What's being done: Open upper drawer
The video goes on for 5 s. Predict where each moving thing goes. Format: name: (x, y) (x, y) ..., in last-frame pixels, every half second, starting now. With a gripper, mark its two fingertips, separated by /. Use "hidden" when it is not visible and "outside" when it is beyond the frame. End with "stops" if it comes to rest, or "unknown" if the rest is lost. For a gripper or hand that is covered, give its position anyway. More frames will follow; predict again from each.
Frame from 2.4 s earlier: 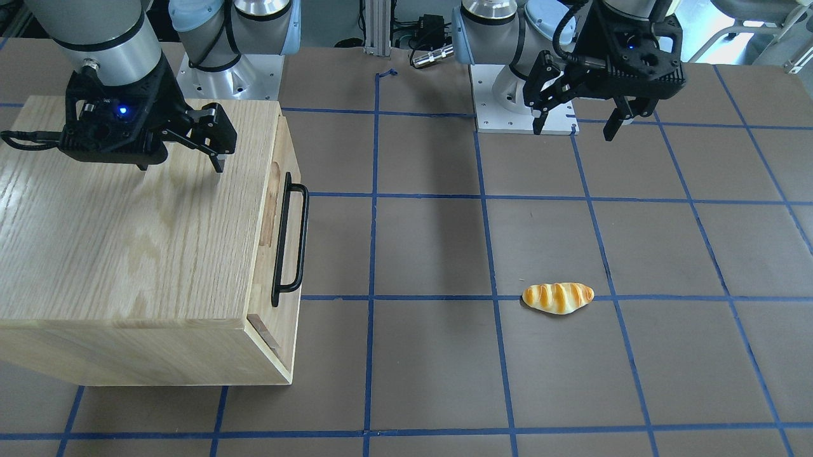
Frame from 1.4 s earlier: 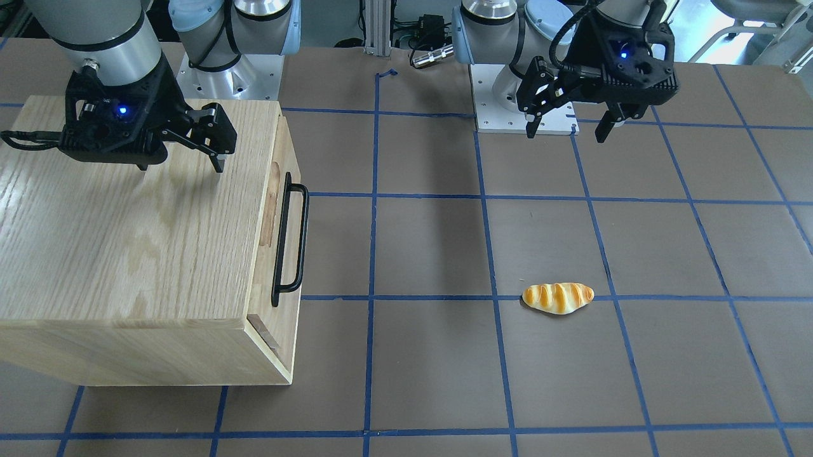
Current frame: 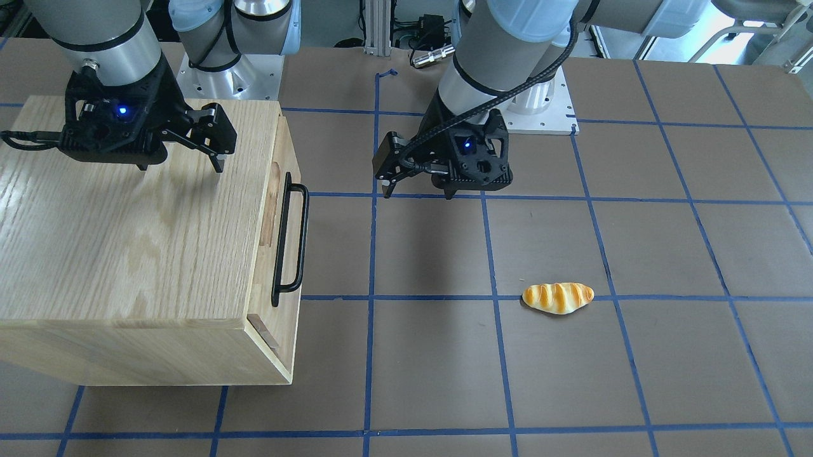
wooden upper drawer with black handle: (185, 232) (185, 232) (185, 232) (185, 232) (185, 232) (185, 232) (187, 232) (192, 232) (197, 232) (205, 232) (213, 232)
robot's left gripper: (445, 195)/(388, 194) (396, 227)/(340, 227) (363, 240)/(308, 242) (350, 243)/(295, 245) (351, 247)/(295, 244) (352, 248)/(297, 243) (356, 249)/(300, 240) (366, 250)/(310, 238) (368, 252)/(313, 239) (371, 250)/(317, 237) (378, 251)/(324, 237)

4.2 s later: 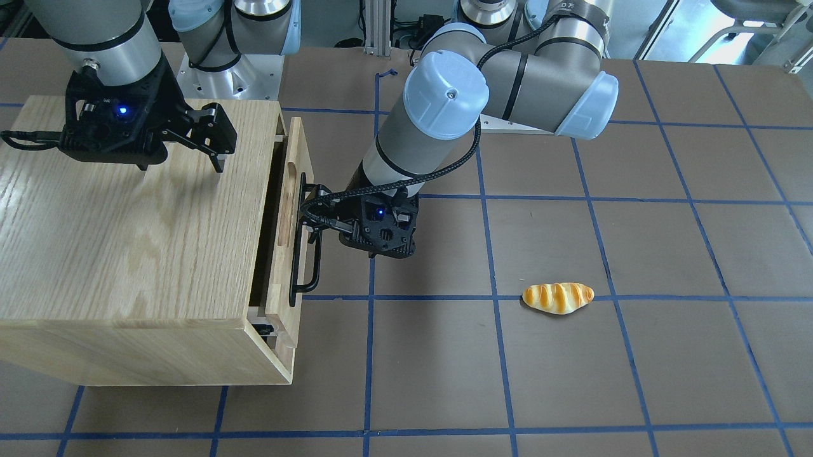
wooden upper drawer with black handle: (199, 232) (208, 232) (216, 232) (228, 233) (243, 233) (258, 234) (270, 234) (281, 234) (292, 234) (304, 234) (314, 234)
robot's left gripper: (369, 252)/(314, 240) (373, 249)/(319, 235) (381, 251)/(328, 237) (399, 249)/(347, 232) (414, 248)/(363, 230) (425, 250)/(373, 230) (434, 249)/(384, 228) (444, 252)/(393, 230) (453, 252)/(403, 228) (464, 254)/(414, 228) (481, 254)/(431, 227)

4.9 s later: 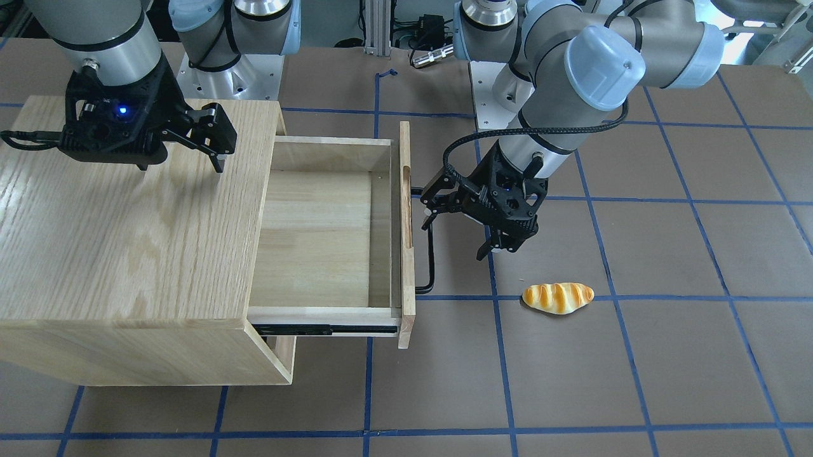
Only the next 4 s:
robot's left gripper: (477, 255)/(427, 228) (491, 249)/(439, 221) (544, 213)/(486, 188) (616, 162)/(550, 150) (628, 152)/(561, 149) (632, 144)/(564, 140) (621, 142)/(555, 135) stops

